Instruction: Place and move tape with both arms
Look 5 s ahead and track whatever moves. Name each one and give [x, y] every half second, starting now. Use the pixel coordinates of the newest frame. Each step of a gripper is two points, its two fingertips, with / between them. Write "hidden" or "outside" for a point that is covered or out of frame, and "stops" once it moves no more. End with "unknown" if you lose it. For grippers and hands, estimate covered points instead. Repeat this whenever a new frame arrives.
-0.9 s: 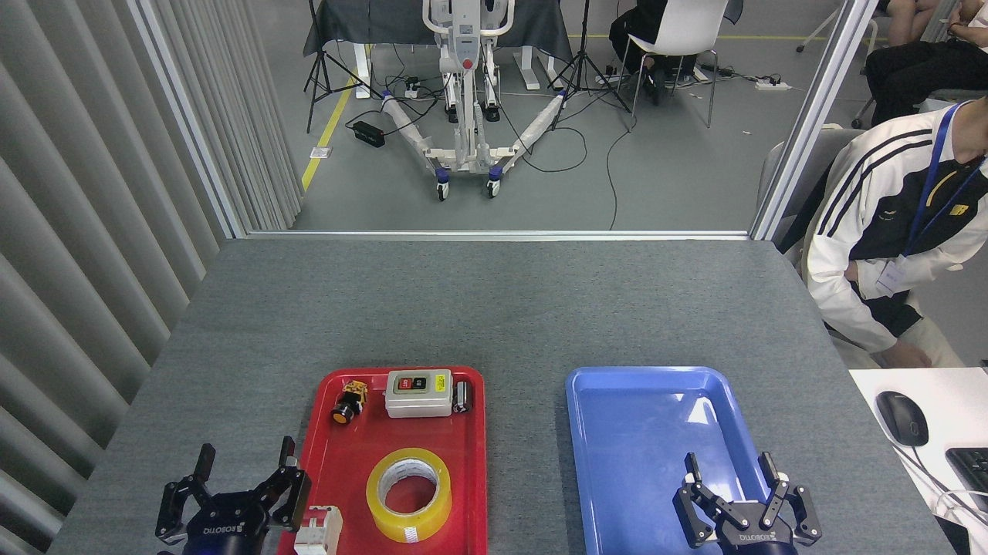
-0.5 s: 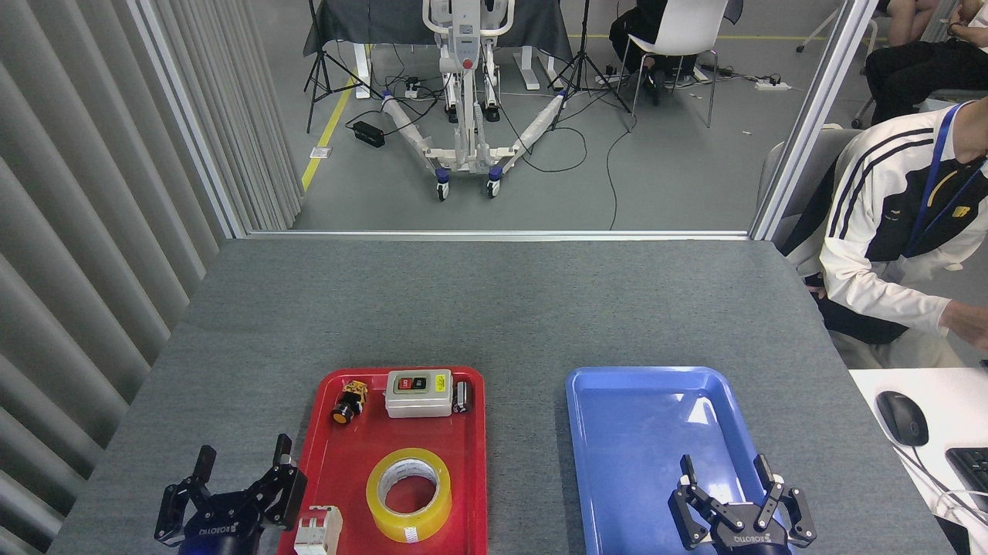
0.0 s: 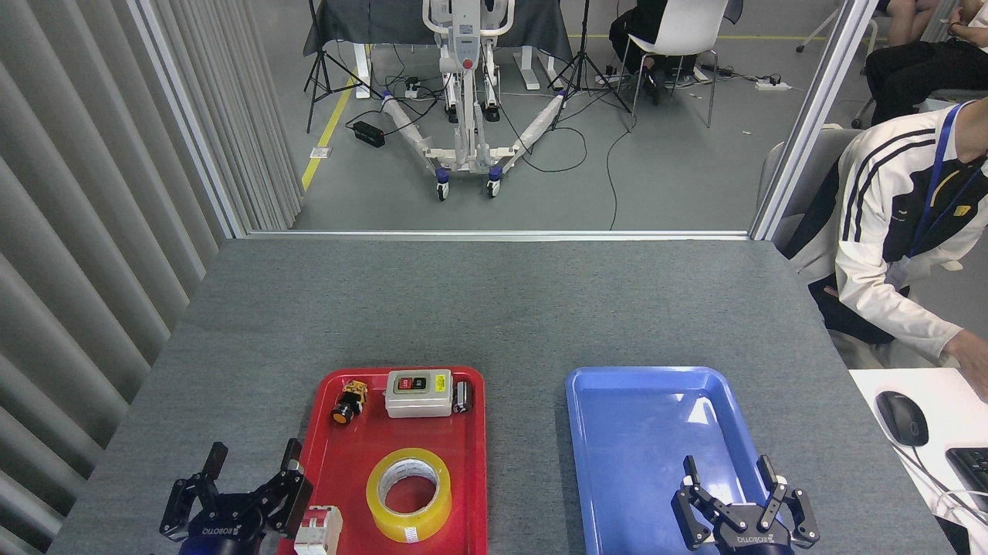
yellow tape roll: [409, 495] [409, 495] [409, 495] [409, 495] [409, 495] [409, 495] [421, 498] [474, 467] [571, 455] [587, 471] [599, 489]
robot's left gripper: [227, 439]/[295, 437] [230, 441]/[297, 439] [231, 441]/[298, 440] [291, 432]/[348, 453] [349, 450]/[401, 470] [365, 463]/[406, 476] [399, 478]/[399, 478] [459, 439]/[459, 439] [552, 431]/[552, 431] [567, 450]/[567, 450] [565, 454]/[588, 480]
robot's right gripper: [757, 456]/[689, 458] [756, 456]/[688, 458] [755, 457]/[687, 458] [753, 456]/[685, 458] [752, 457]/[684, 458] [750, 457]/[683, 458] [751, 458]/[683, 460] [750, 459]/[683, 460] [702, 475]/[645, 510] [658, 488]/[610, 541] [593, 518]/[591, 520]

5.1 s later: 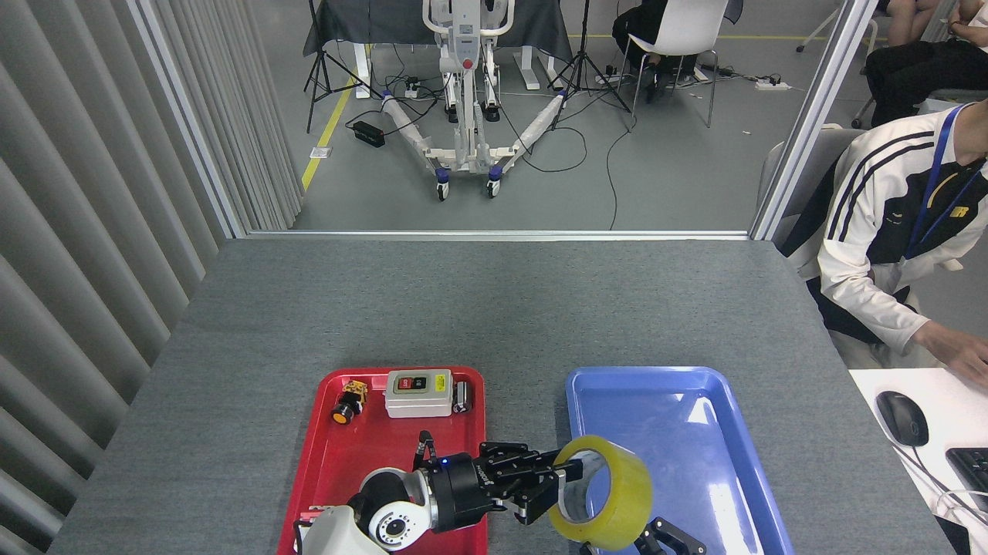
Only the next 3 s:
yellow tape roll: [601, 492] [631, 478] [685, 440] [674, 447] [661, 446] stops
robot's left gripper: [554, 449]/[586, 484] [476, 401]/[509, 425] [290, 413]/[354, 425] [252, 426]/[320, 428] stops
robot's right gripper: [593, 522]/[593, 522] [607, 511]/[607, 511] [657, 462]/[657, 462] [693, 466]/[637, 481] [695, 458]/[637, 469] [740, 433]/[674, 438] [757, 443]/[687, 441]

